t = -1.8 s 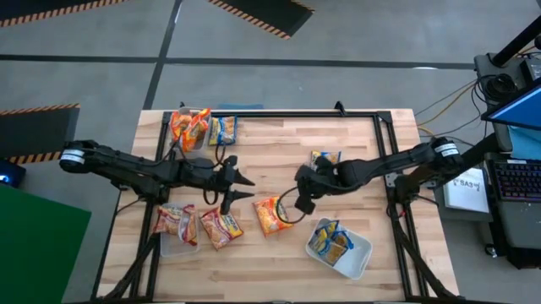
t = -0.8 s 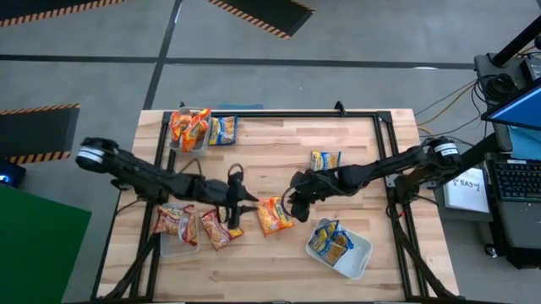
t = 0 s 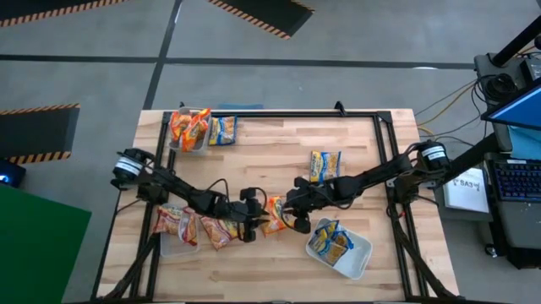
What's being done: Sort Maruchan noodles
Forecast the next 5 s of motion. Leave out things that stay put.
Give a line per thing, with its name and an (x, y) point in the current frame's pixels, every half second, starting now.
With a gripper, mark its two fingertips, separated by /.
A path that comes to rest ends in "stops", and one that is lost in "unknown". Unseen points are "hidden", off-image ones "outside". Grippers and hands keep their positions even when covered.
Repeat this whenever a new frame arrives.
orange noodle packet: (276, 215) (270, 209) (269, 193) (269, 192) (269, 192) (269, 192) (268, 192) (267, 192) (267, 191) (268, 188) (268, 187)
robot's left gripper: (269, 215)/(269, 220) (266, 204)/(267, 208) (263, 183)/(265, 188) (257, 189)/(258, 194) (260, 193)/(261, 198) (258, 194)/(259, 198) (258, 193)/(259, 197) (258, 193)/(260, 197) (257, 188)/(258, 192) (252, 172)/(255, 181) (261, 176)/(264, 188)
robot's right gripper: (283, 212)/(283, 208) (283, 210)/(283, 209) (285, 201)/(285, 200) (287, 185)/(288, 183) (279, 183)/(286, 176) (273, 184)/(281, 176) (265, 190)/(271, 183) (266, 190)/(269, 186) (269, 187)/(269, 185) stops

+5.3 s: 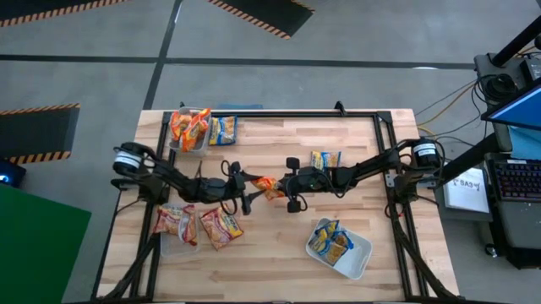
orange noodle packet: (269, 187) (271, 187) (274, 187) (273, 179) (250, 157) (214, 137) (194, 129) (191, 131) stops
robot's left gripper: (262, 178)/(266, 190) (264, 182)/(265, 187) (264, 183)/(265, 184) (261, 177)/(262, 178) (238, 152)/(238, 153) (197, 133)/(198, 134) (187, 126)/(189, 126) (193, 129)/(194, 130) (197, 136)/(198, 137) (193, 133)/(199, 137) (189, 115)/(197, 118)
robot's right gripper: (272, 185)/(272, 184) (272, 185)/(272, 183) (275, 184)/(276, 175) (290, 170)/(291, 157) (296, 157)/(298, 143) (296, 146)/(300, 133) (297, 137)/(302, 125) (298, 139)/(302, 127) (296, 134)/(301, 121) stops

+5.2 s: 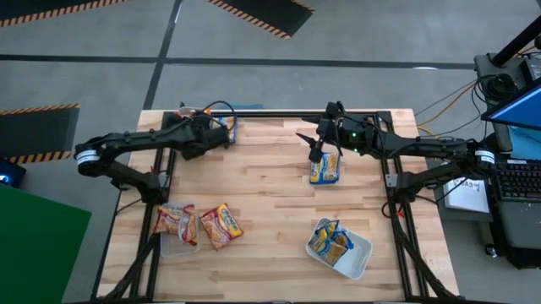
blue noodle packet: (325, 167) (325, 167) (325, 167) (325, 167) (325, 167) (325, 167) (324, 167) (323, 168) (322, 168) (307, 170) (294, 172)
robot's left gripper: (190, 117)/(196, 120) (193, 124)/(199, 126) (195, 124)/(201, 126) (211, 134)/(216, 138) (245, 186)/(245, 189) (241, 196)/(241, 196) (241, 192)/(241, 192) (244, 172)/(244, 172) (244, 171)/(244, 171) (252, 174)/(252, 174) (267, 172)/(267, 172)
robot's right gripper: (297, 132)/(302, 119) (297, 132)/(302, 119) (297, 131)/(302, 118) (297, 130)/(302, 117) (297, 131)/(302, 118) (297, 130)/(302, 117) (297, 130)/(301, 120) (324, 162)/(324, 162) (324, 174)/(324, 174) (298, 174)/(298, 174) (312, 173)/(312, 172)

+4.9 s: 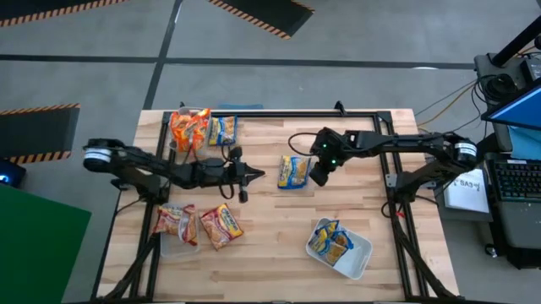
blue noodle packet: (294, 172) (294, 172) (294, 172) (294, 172) (292, 173) (289, 174) (289, 173) (288, 172) (294, 167) (307, 173) (326, 215)
robot's left gripper: (264, 172)/(264, 172) (277, 176)/(277, 176) (281, 180)/(281, 180) (283, 183)/(283, 183) (282, 183)/(282, 183) (282, 183)/(282, 183) (282, 183)/(282, 183) (279, 181)/(279, 181) (273, 175)/(273, 175) (262, 170)/(262, 170) (262, 168)/(262, 168)
robot's right gripper: (311, 173)/(311, 173) (315, 176)/(319, 172) (305, 171)/(314, 165) (299, 169)/(308, 162) (290, 174)/(296, 167) (287, 175)/(290, 171) (288, 171)/(289, 170) (288, 171)/(288, 170) (292, 162)/(292, 161) (309, 167)/(309, 167) (328, 207)/(328, 207)

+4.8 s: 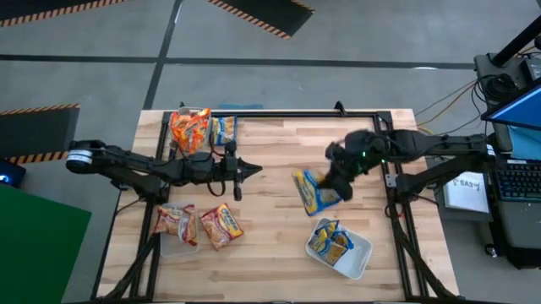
blue noodle packet: (316, 192) (341, 250) (361, 265) (353, 259) (351, 258) (352, 256) (353, 253) stops
robot's right gripper: (317, 186)/(317, 186) (342, 242)/(342, 242) (367, 260)/(367, 260) (359, 256)/(359, 256) (357, 256)/(358, 256) (360, 253)/(361, 253) (356, 251)/(361, 249) (356, 250)/(361, 248) (349, 253)/(349, 253) (353, 243)/(353, 243) (337, 215)/(337, 215)

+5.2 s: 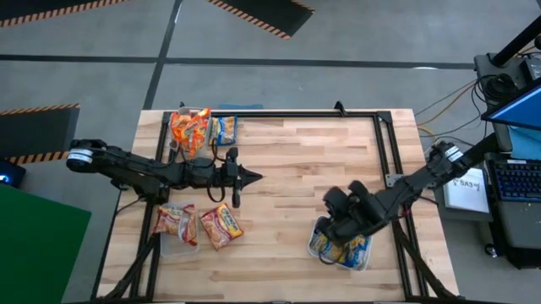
blue noodle packet: (223, 130) (223, 130) (223, 130) (223, 130) (225, 131) (235, 138) (245, 146) (252, 150) (253, 149) (272, 167) (275, 170)
robot's left gripper: (262, 176)/(262, 176) (258, 168)/(258, 168) (241, 144)/(241, 144) (231, 131)/(231, 131) (238, 141)/(238, 141) (254, 162)/(254, 162) (252, 165)/(254, 170) (252, 161)/(255, 171) (253, 164)/(254, 167) (265, 173)/(265, 173) (266, 169)/(266, 169)
robot's right gripper: (329, 206)/(329, 206) (304, 188)/(304, 188) (301, 164)/(301, 164) (303, 156)/(303, 156) (305, 148)/(305, 148) (306, 145)/(306, 145) (309, 136)/(309, 136) (310, 132)/(310, 132) (310, 132)/(310, 132) (299, 153)/(299, 153) (284, 168)/(284, 164)

